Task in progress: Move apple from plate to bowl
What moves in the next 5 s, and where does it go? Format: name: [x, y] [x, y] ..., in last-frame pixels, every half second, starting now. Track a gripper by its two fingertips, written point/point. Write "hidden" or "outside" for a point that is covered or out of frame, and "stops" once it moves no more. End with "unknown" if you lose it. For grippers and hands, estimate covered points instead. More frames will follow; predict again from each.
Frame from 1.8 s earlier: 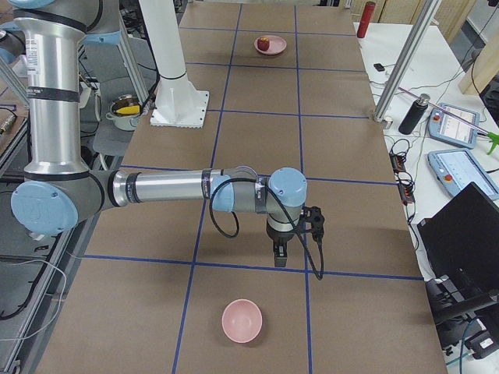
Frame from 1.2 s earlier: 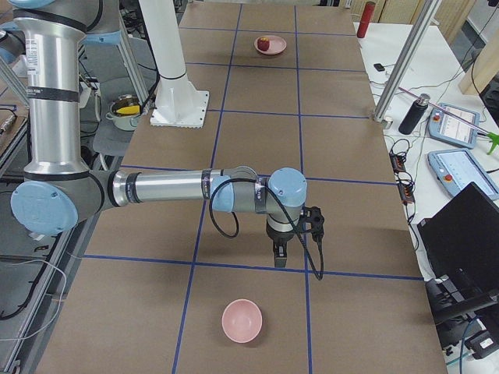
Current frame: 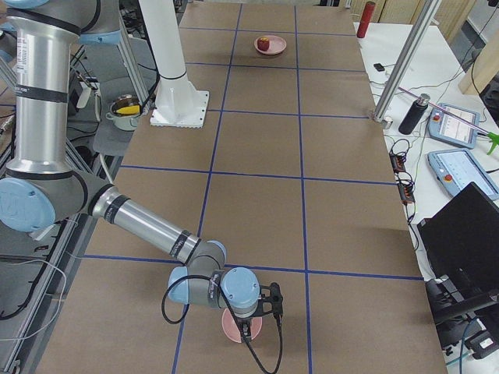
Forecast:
pink bowl: [242, 320] hidden hidden [243, 314] [283, 254] [319, 193] [307, 136] [296, 118] [288, 107] stops
robot's right gripper: [244, 301]/[246, 332] [242, 316]/[243, 347] [240, 326]/[240, 344] [253, 325]/[253, 326] [296, 266]/[297, 267] [314, 187]/[314, 188] [299, 137]/[299, 138] [285, 114]/[285, 115] [283, 116]/[283, 117] [281, 115]/[281, 116] [289, 110]/[286, 119]

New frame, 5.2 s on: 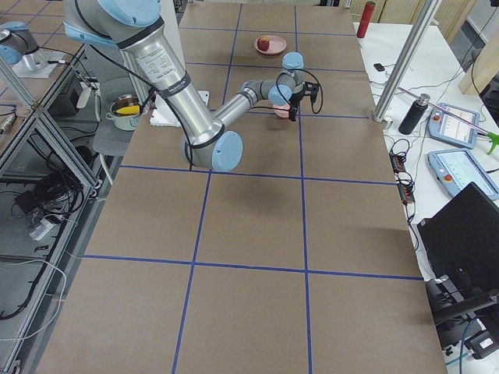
robot's left gripper: outside outside outside/[286, 4] [285, 9]/[282, 14] [276, 22]/[274, 28] [270, 32]/[268, 38] [268, 37]/[264, 43] [265, 40]/[261, 47] [265, 41]/[261, 48] [265, 42]/[261, 48] [269, 42]/[265, 47]
robot's right gripper: [296, 108]/[293, 121] [315, 122]/[315, 137] [328, 163]/[334, 182] [315, 220]/[325, 244] [295, 249]/[303, 276] [291, 252]/[299, 280] stops

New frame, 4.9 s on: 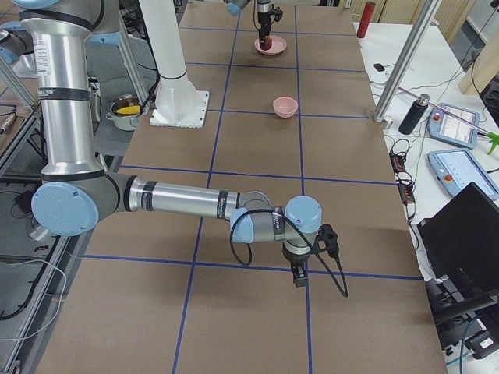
red apple: [266, 43] [272, 52] [278, 61] [280, 79] [281, 93] [282, 104] stops
robot's left gripper: [267, 41]/[263, 47] [278, 48]/[275, 54] [280, 65]/[279, 72] [279, 86]/[280, 95] [280, 98]/[280, 107] [281, 99]/[281, 108] [281, 99]/[282, 108] [283, 98]/[283, 108] [285, 89]/[286, 99] [289, 58]/[286, 67] [293, 26]/[288, 35]

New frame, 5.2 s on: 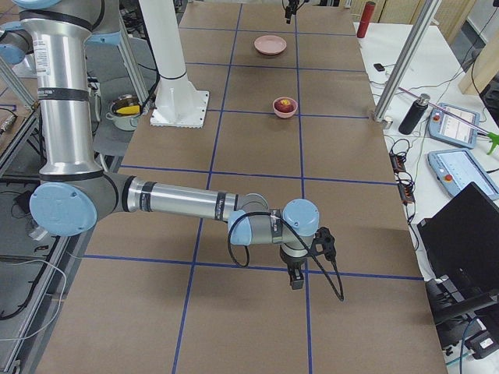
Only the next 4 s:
robot's left gripper: [294, 16]/[288, 24] outside/[282, 2] outside stops
robot's right gripper: [287, 256]/[294, 283] [287, 255]/[293, 283] [287, 255]/[293, 283] [286, 255]/[292, 283] [286, 258]/[291, 286] [283, 255]/[286, 284] [278, 253]/[280, 282] stops

